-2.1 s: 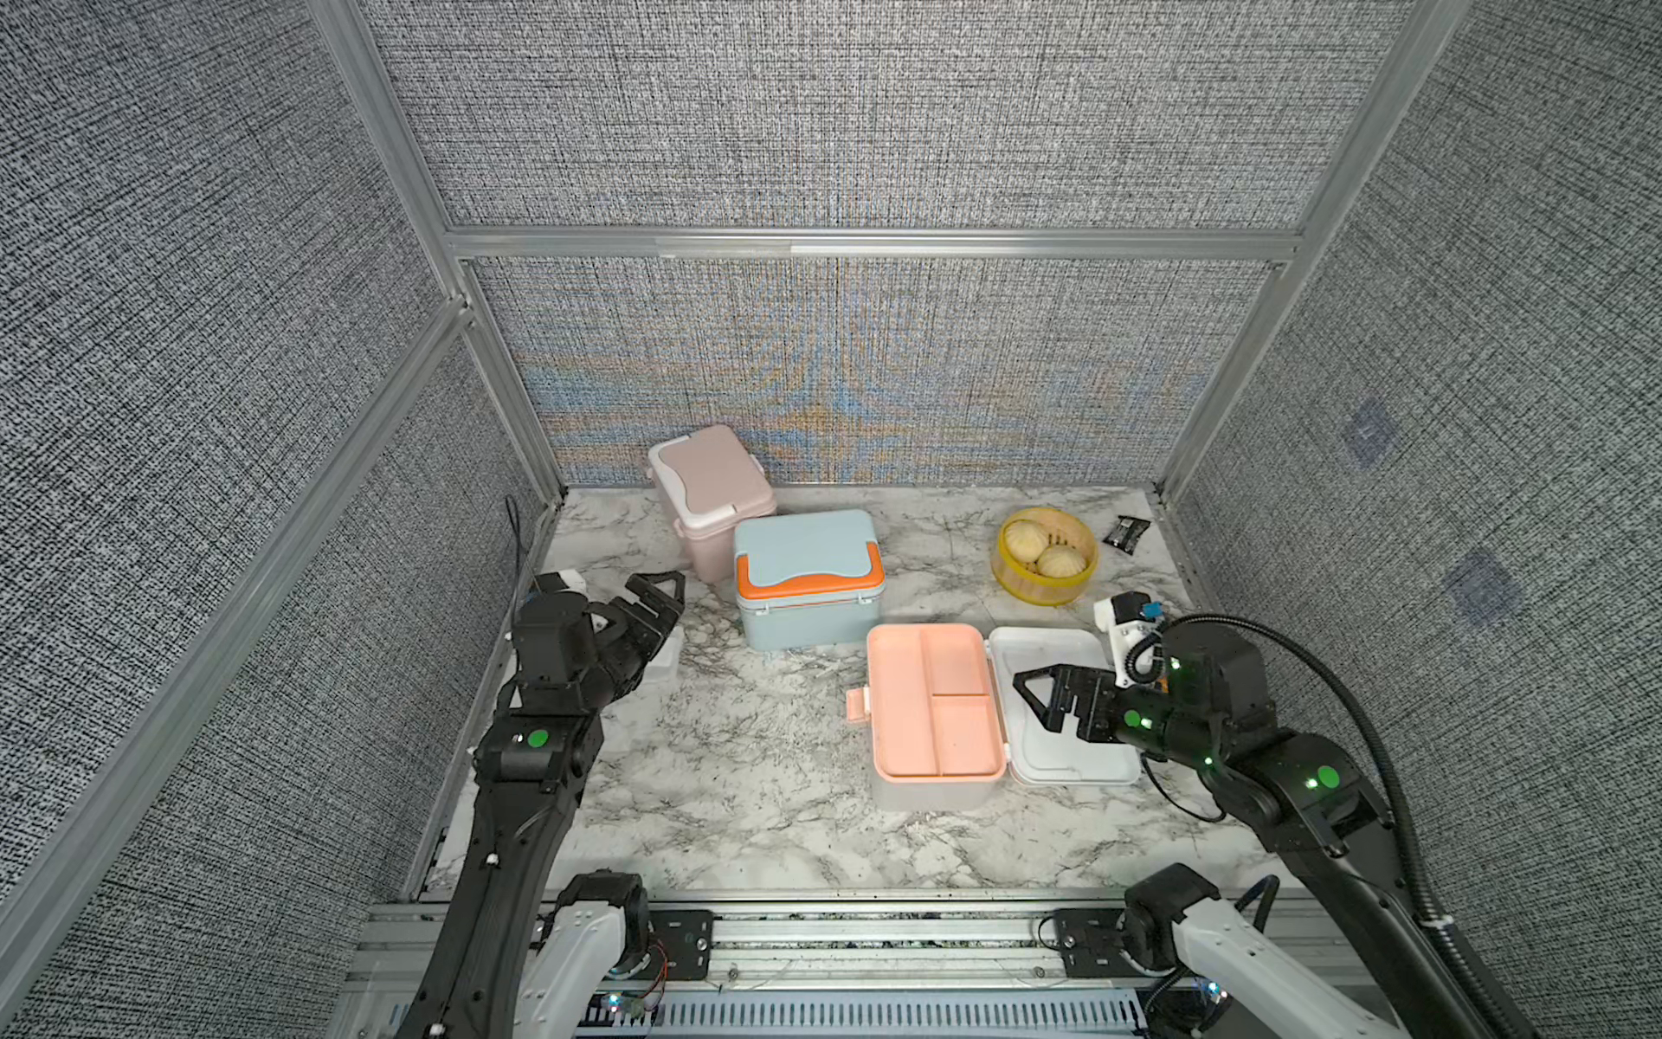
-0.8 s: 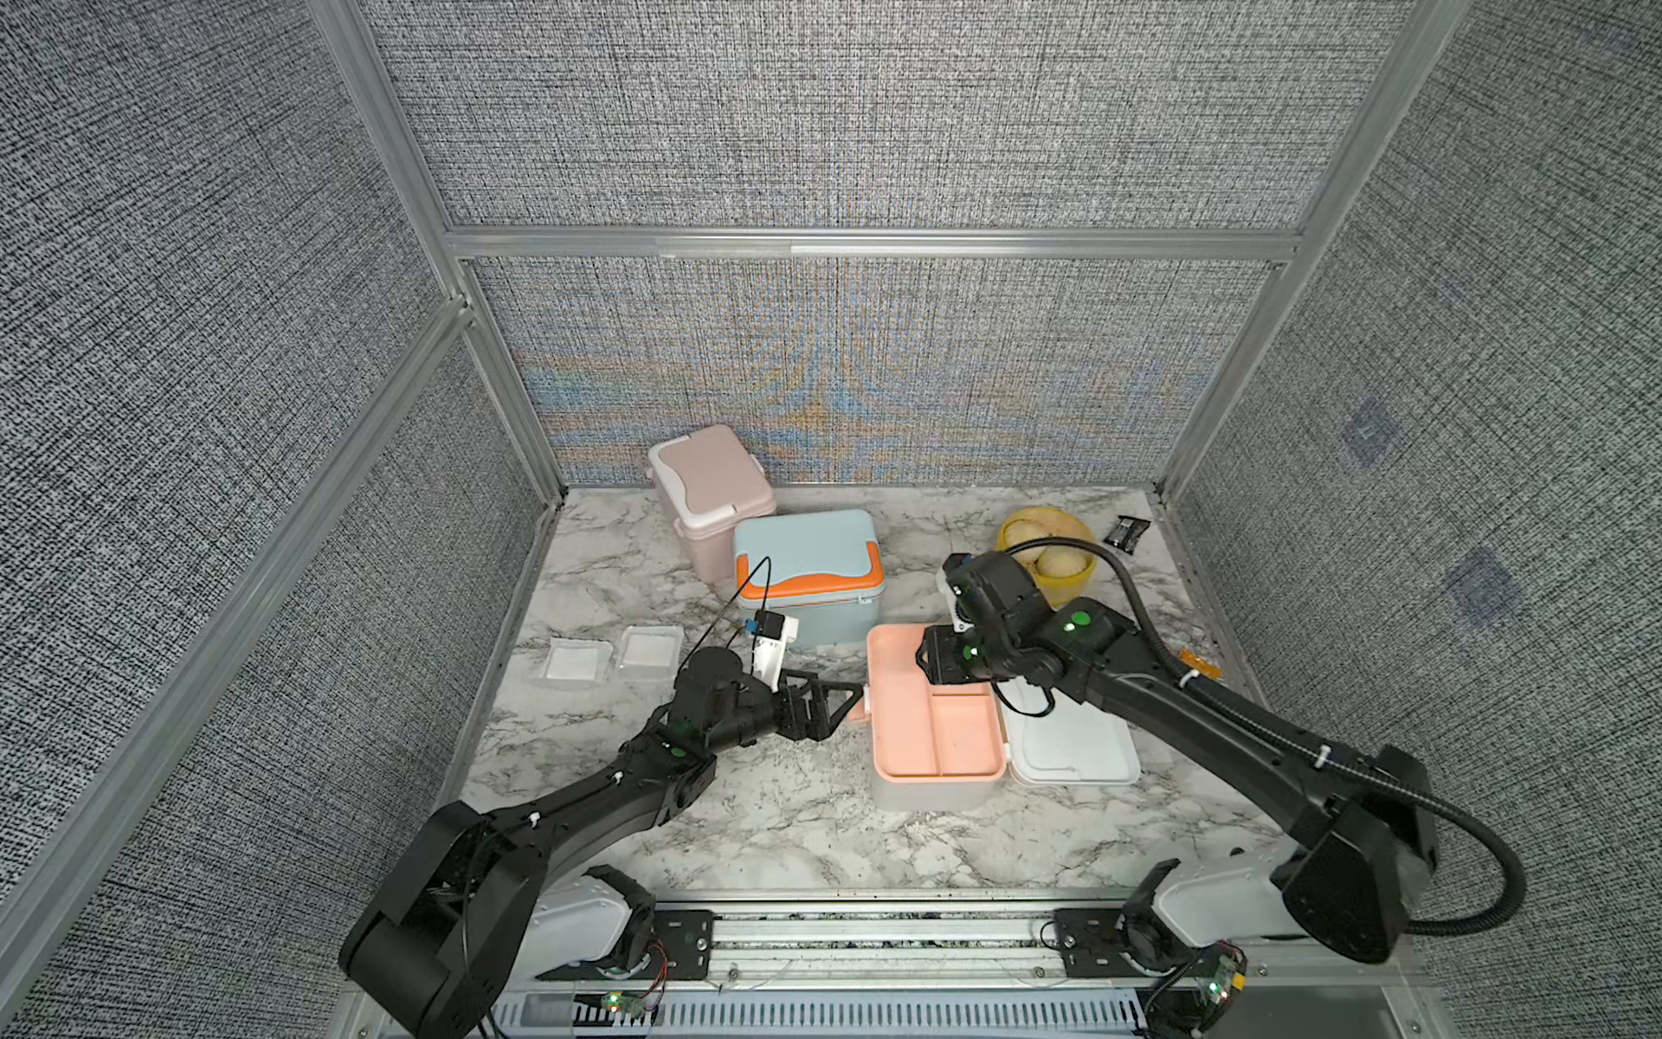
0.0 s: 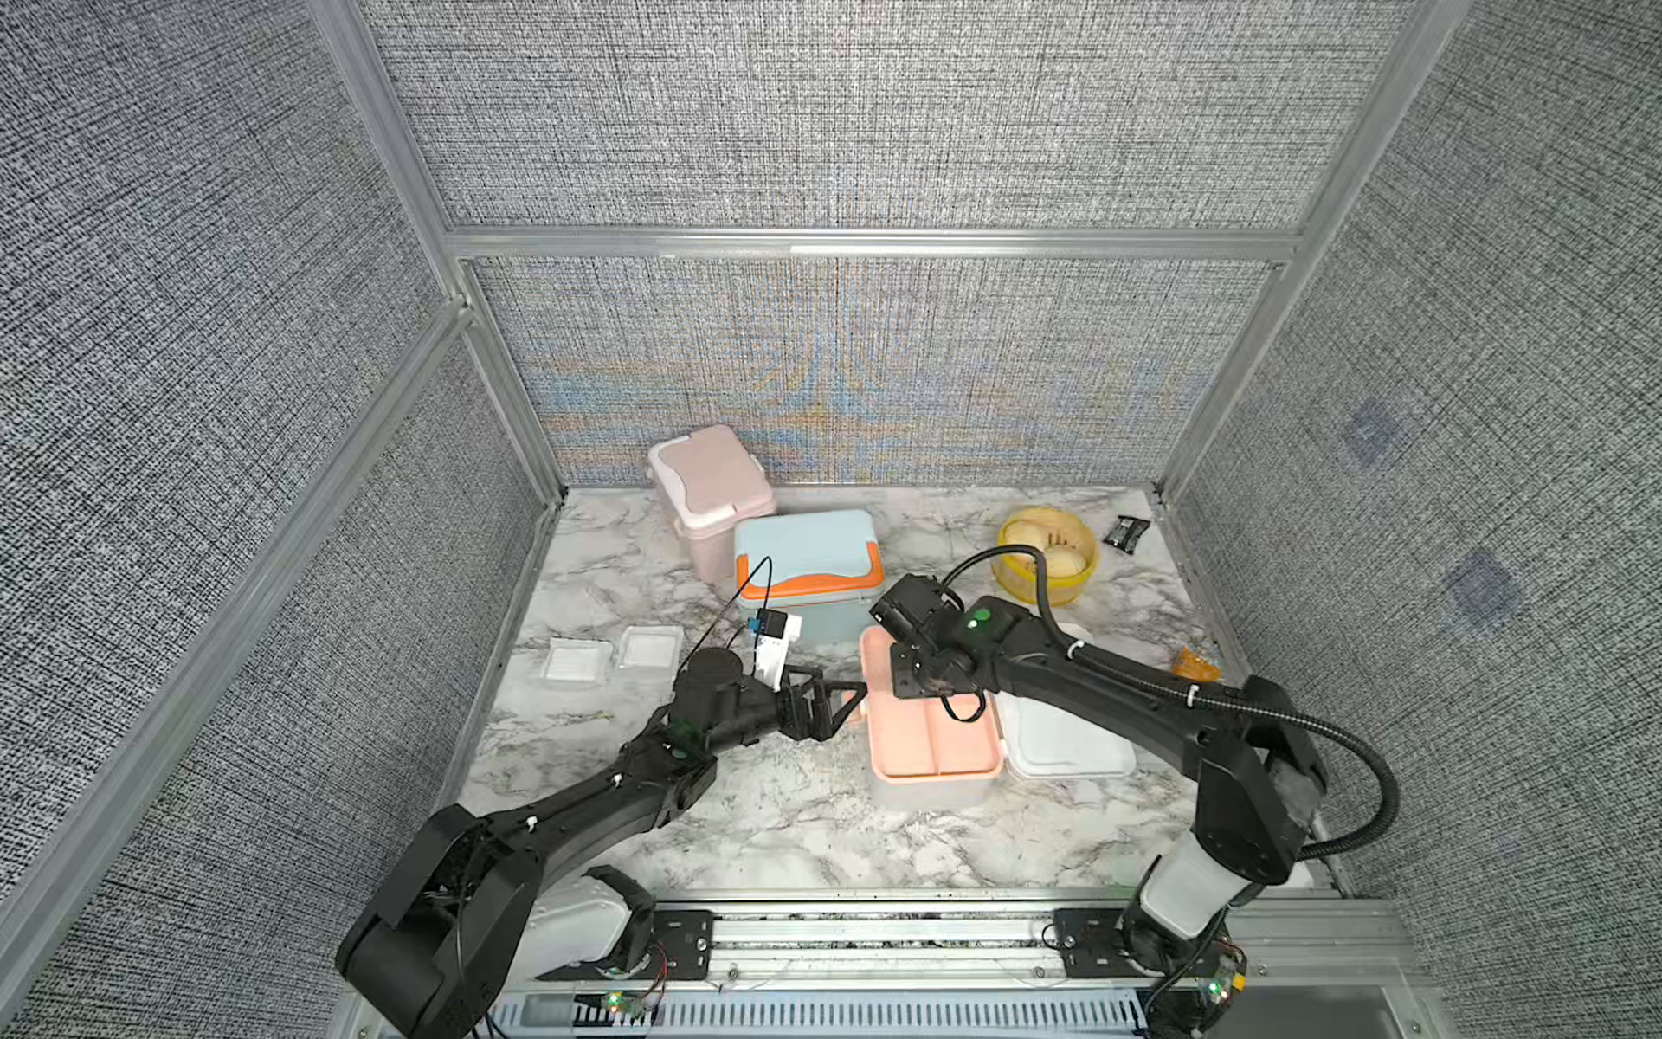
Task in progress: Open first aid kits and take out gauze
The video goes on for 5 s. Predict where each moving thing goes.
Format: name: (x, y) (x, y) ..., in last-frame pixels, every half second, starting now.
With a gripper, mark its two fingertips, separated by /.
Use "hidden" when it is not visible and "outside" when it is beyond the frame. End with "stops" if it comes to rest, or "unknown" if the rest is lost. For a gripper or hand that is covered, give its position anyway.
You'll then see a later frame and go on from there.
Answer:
peach divided tray: (932, 701) (919, 701) (946, 673) (1085, 673) (1125, 672) (1022, 676) (924, 688) stops
robot's left gripper: (824, 675)/(865, 690) (823, 674)/(864, 690) (811, 667)/(853, 687) (780, 656)/(823, 693) (745, 658)/(795, 696) (781, 670)/(830, 682) (779, 664)/(825, 674) (763, 663)/(812, 674) stops
robot's right gripper: (916, 673)/(922, 673) (912, 665)/(913, 665) (927, 638)/(929, 638) (1072, 609)/(1074, 609) (1144, 632)/(1145, 632) (988, 605)/(989, 605) (909, 649)/(910, 649) (910, 672)/(912, 672) stops

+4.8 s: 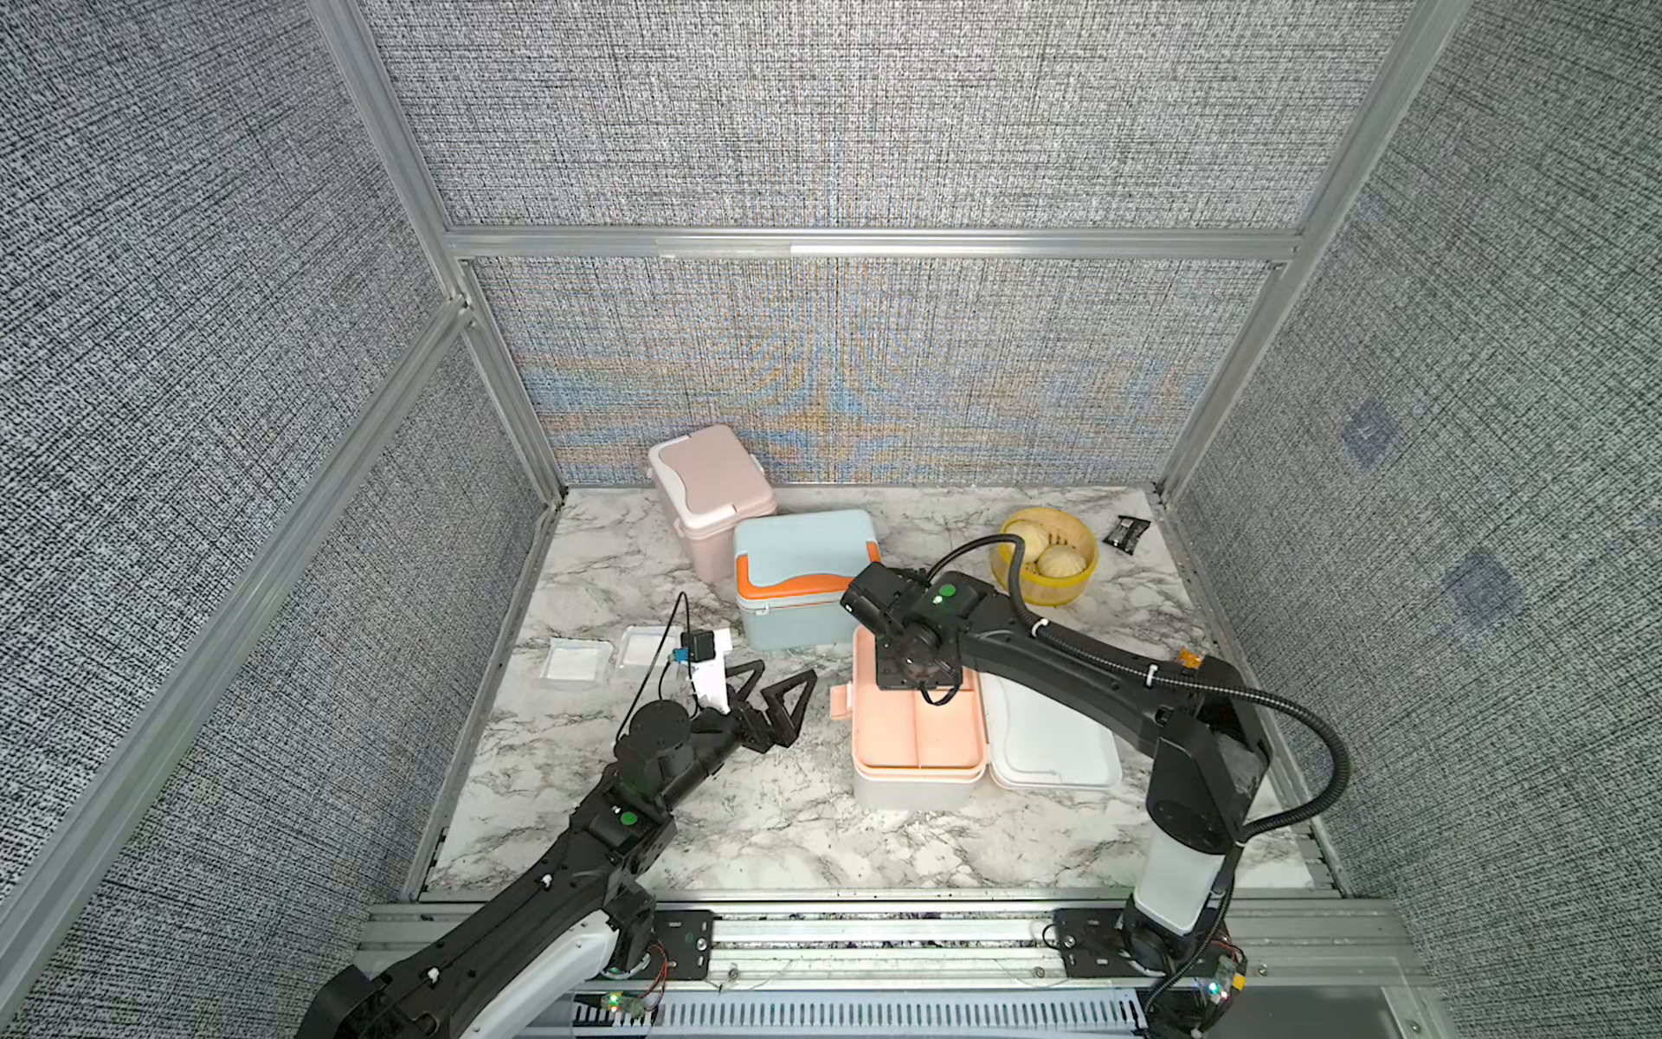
robot's left gripper: (764, 664)/(813, 675) (777, 658)/(825, 673) (816, 645)/(859, 669) (896, 671)/(947, 690) (917, 698)/(974, 713) (930, 684)/(988, 692) (947, 684)/(998, 692) (881, 668)/(939, 682) (809, 696)/(865, 707) (893, 753)/(933, 758) (936, 762)/(966, 761)
robot's right gripper: (912, 669)/(913, 669) (907, 669)/(926, 669) (960, 660)/(1032, 669) (1058, 676)/(1119, 708) (1042, 681)/(1090, 717) (1048, 613)/(1088, 644) (984, 598)/(1017, 617) (981, 618)/(1018, 636) (981, 663)/(1026, 679) (986, 697)/(1039, 710) (1000, 688)/(1058, 699)

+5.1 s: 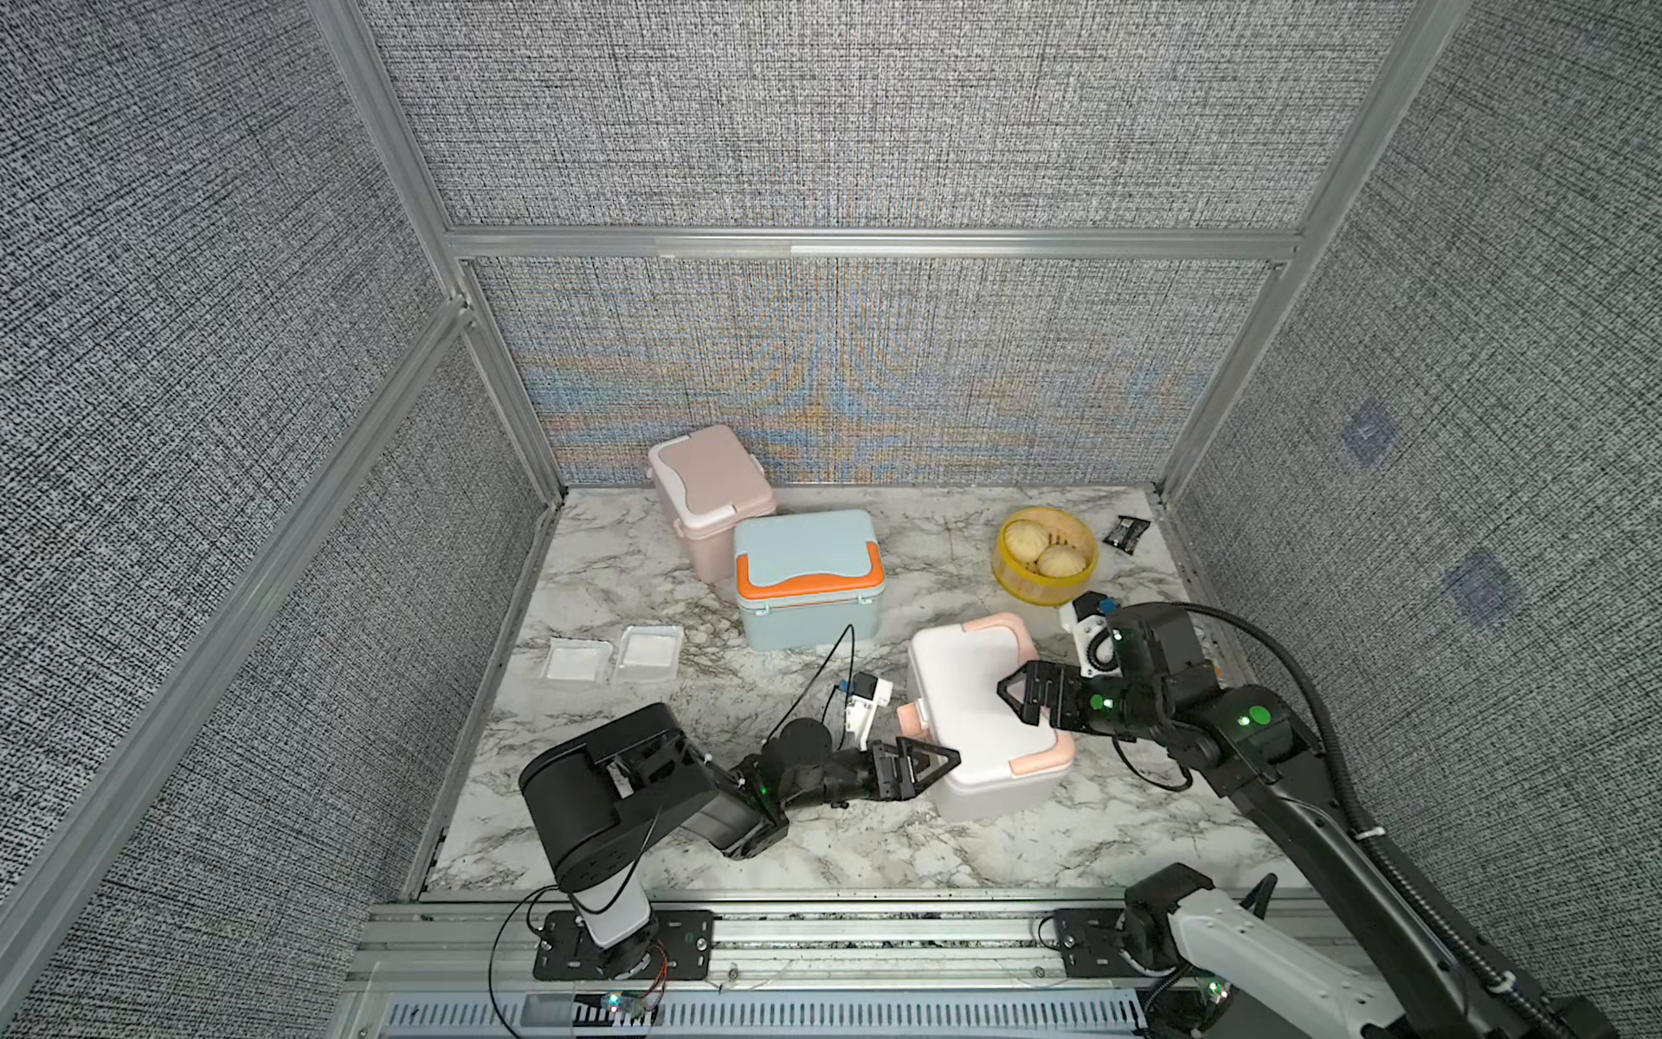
robot's left gripper: (930, 762)/(958, 760) (919, 741)/(948, 742) (873, 736)/(913, 735) (868, 723)/(909, 719) (883, 740)/(917, 727) (884, 731)/(913, 720) (903, 723)/(927, 710) (920, 716)/(941, 704) (916, 720)/(936, 707) (914, 723)/(935, 707) (929, 715)/(946, 698)
robot's right gripper: (999, 687)/(1056, 696) (1005, 696)/(1071, 702) (997, 688)/(1049, 686) (970, 701)/(1015, 693) (958, 696)/(1002, 687) (952, 695)/(995, 687) (944, 692)/(985, 685) (935, 689)/(975, 682) (939, 692)/(980, 685) (958, 697)/(1002, 692) (1003, 700)/(1056, 700)

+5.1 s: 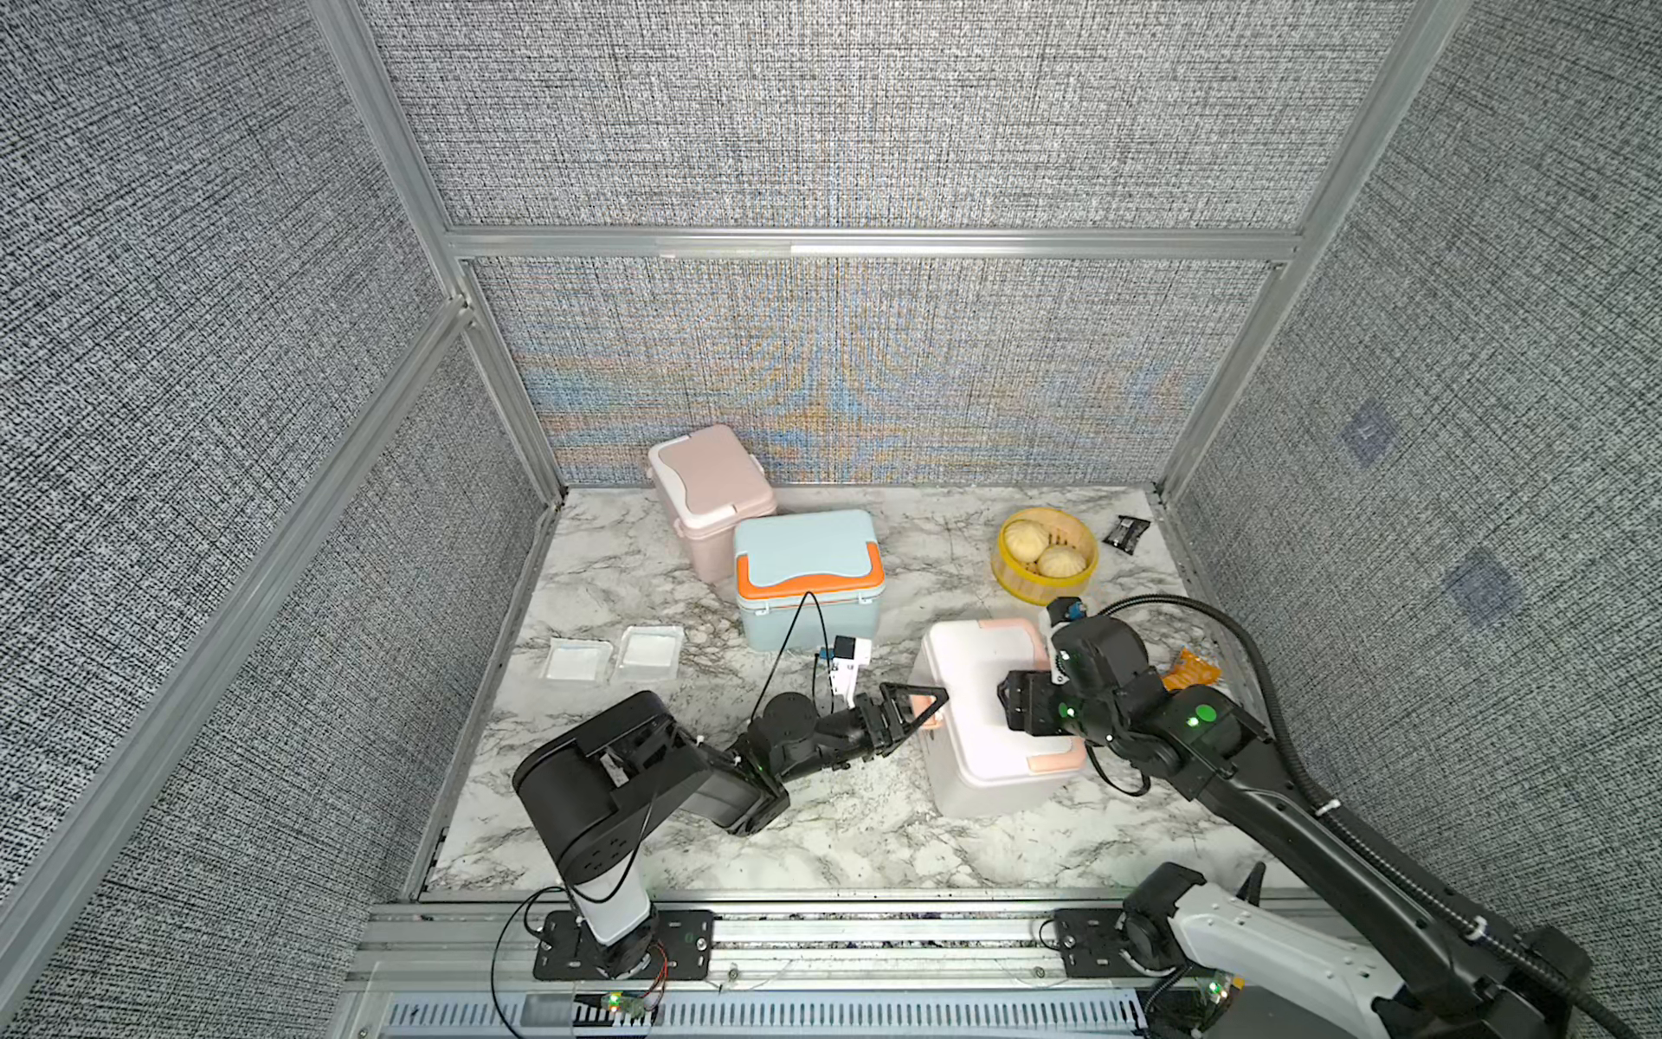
robot's left gripper: (929, 714)/(946, 698) (919, 717)/(936, 700) (909, 722)/(929, 701) (926, 716)/(944, 696) (915, 721)/(932, 701) (917, 721)/(934, 696) (921, 721)/(936, 690) (907, 724)/(918, 693) (895, 730)/(907, 700) (891, 723)/(901, 696) (890, 712)/(900, 688)

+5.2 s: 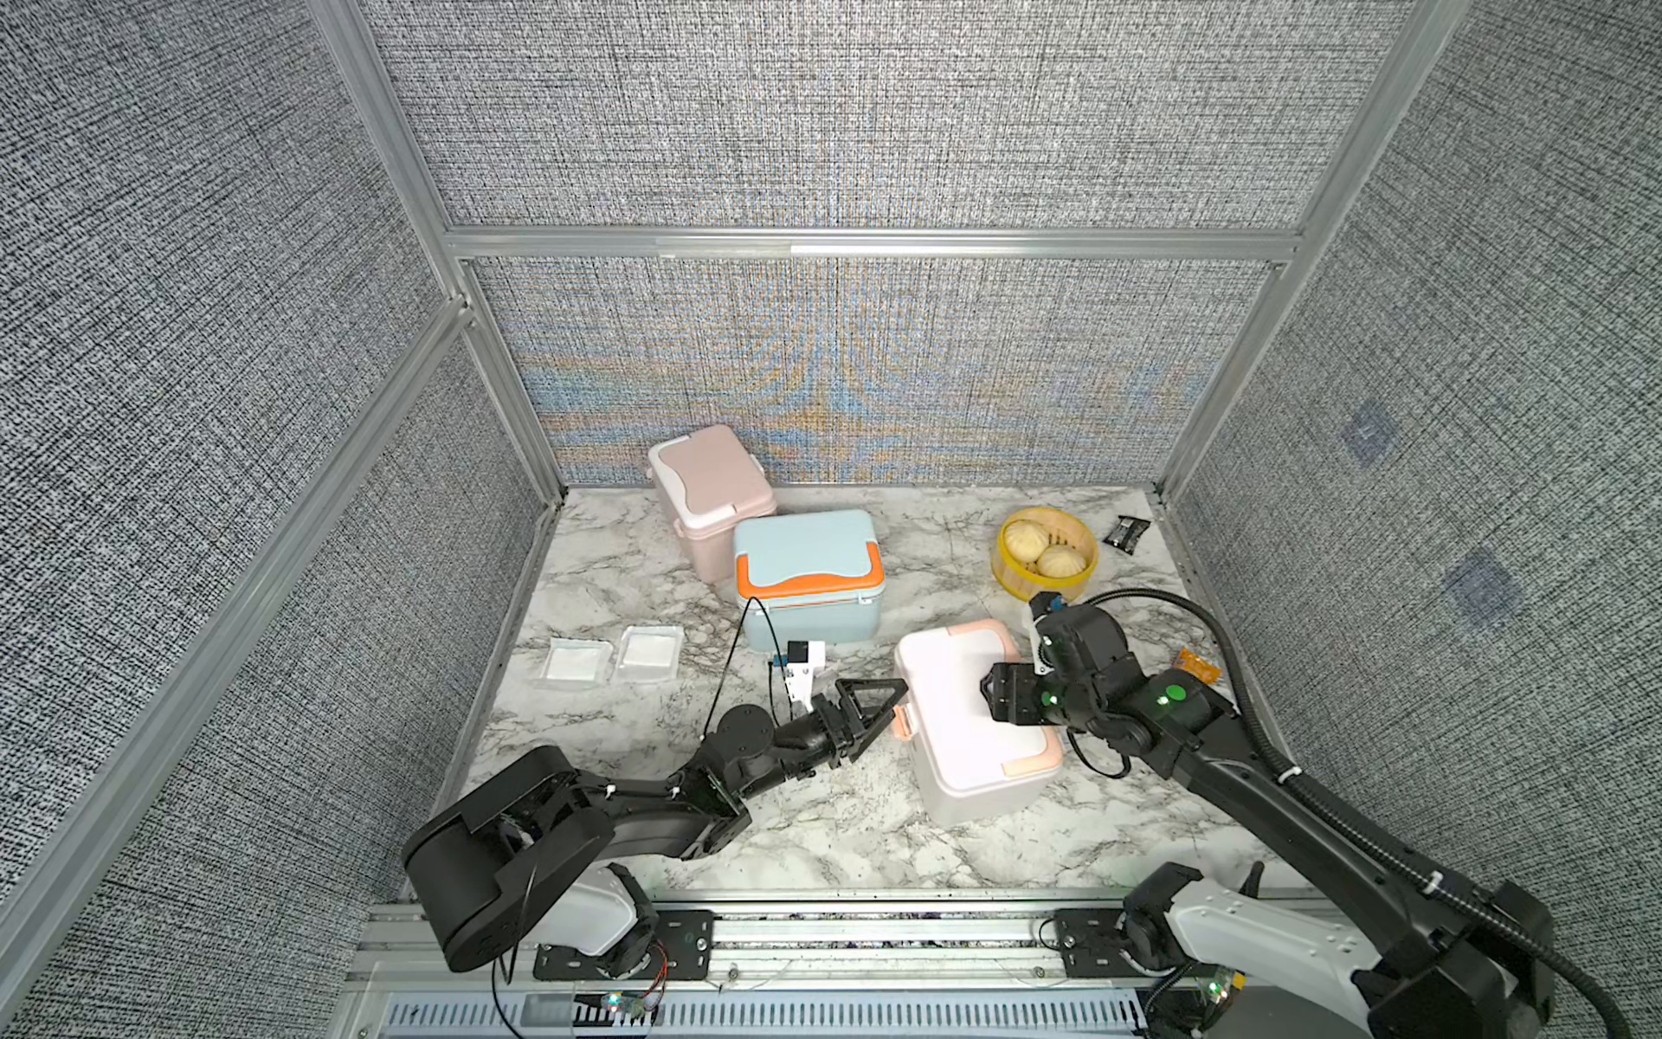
robot's left gripper: (893, 712)/(905, 688) (886, 702)/(897, 684) (859, 720)/(887, 698) (907, 730)/(929, 704) (897, 720)/(913, 697) (875, 726)/(891, 703) (842, 685)/(864, 672) (866, 706)/(901, 691) (885, 702)/(920, 687) stops

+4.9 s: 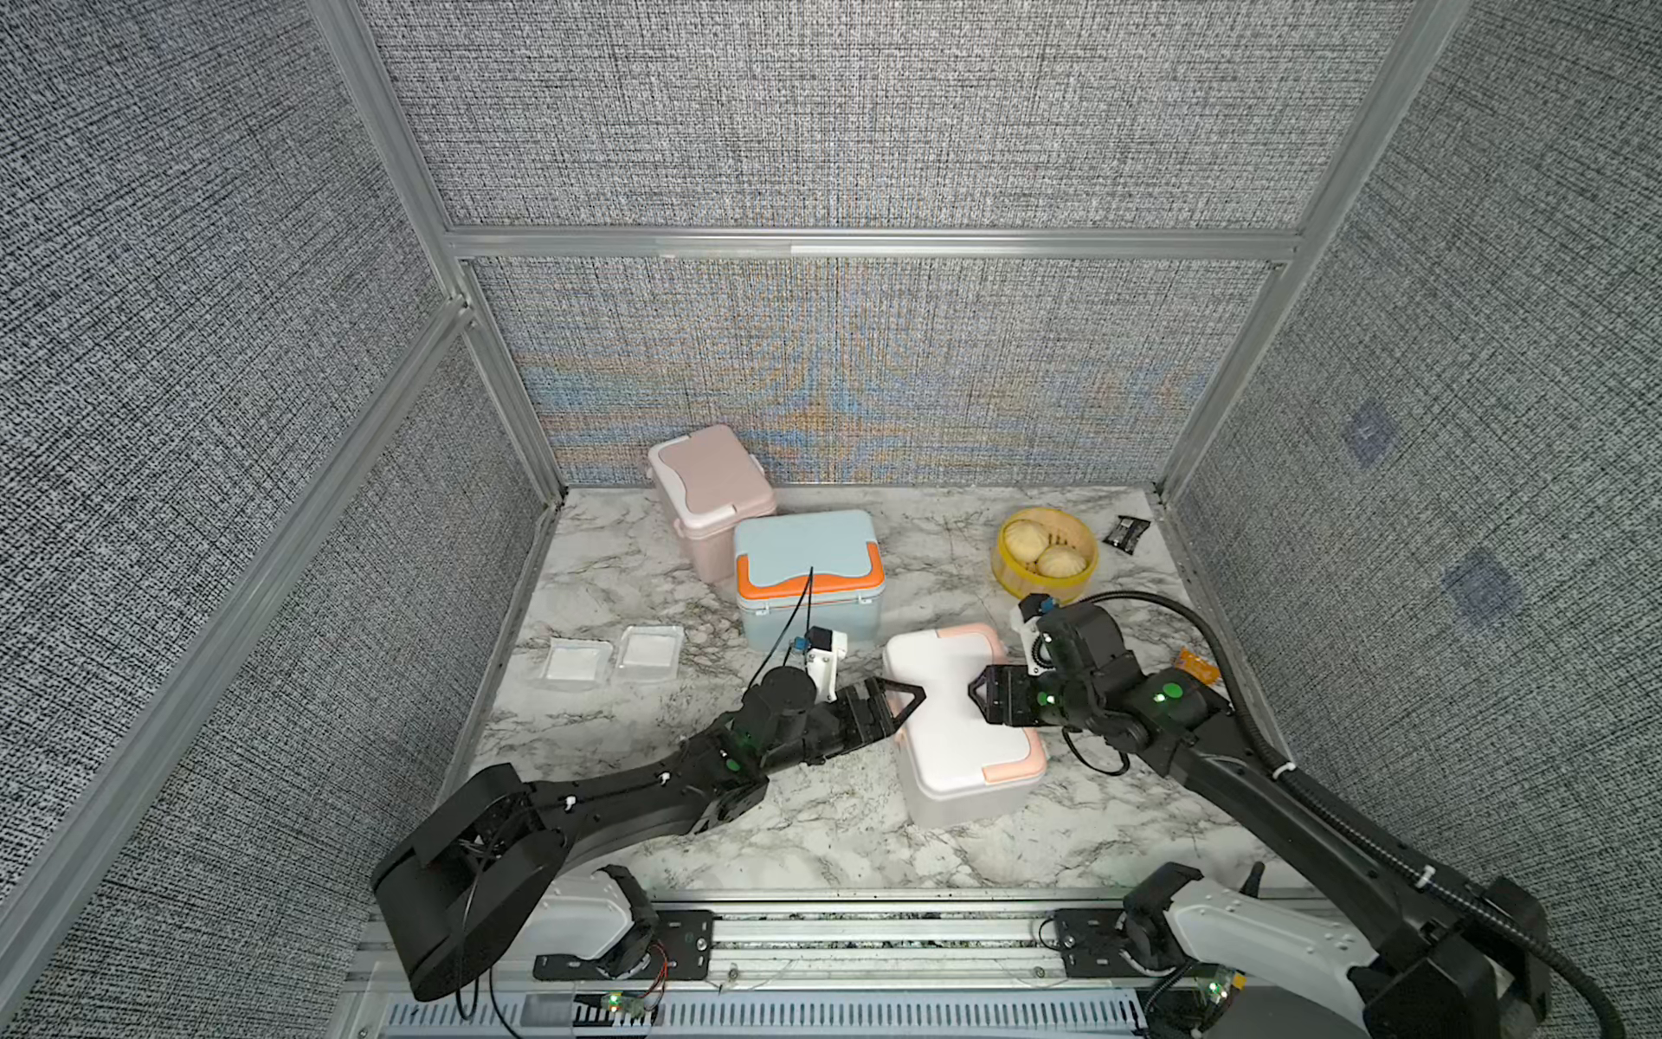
white first aid box with hinged lid: (966, 722) (968, 721) (974, 718) (971, 717) (969, 717) (963, 673) (954, 607) (966, 564) stops
robot's left gripper: (888, 712)/(923, 695) (888, 704)/(922, 690) (901, 705)/(940, 688) (879, 661)/(921, 652) (787, 658)/(842, 658) (764, 680)/(820, 677) (752, 673)/(810, 666) (739, 641)/(802, 631) (715, 597)/(777, 578) (717, 575)/(772, 553) (742, 586)/(792, 563)
robot's right gripper: (970, 695)/(1017, 694) (996, 717)/(1049, 716) (978, 694)/(1024, 697) (1006, 734)/(1061, 727) (941, 867)/(984, 837) (912, 764)/(965, 765) (904, 657)/(952, 672) (923, 606)/(967, 623) (905, 593)/(952, 604) (838, 536)/(879, 542) (834, 547)/(878, 550)

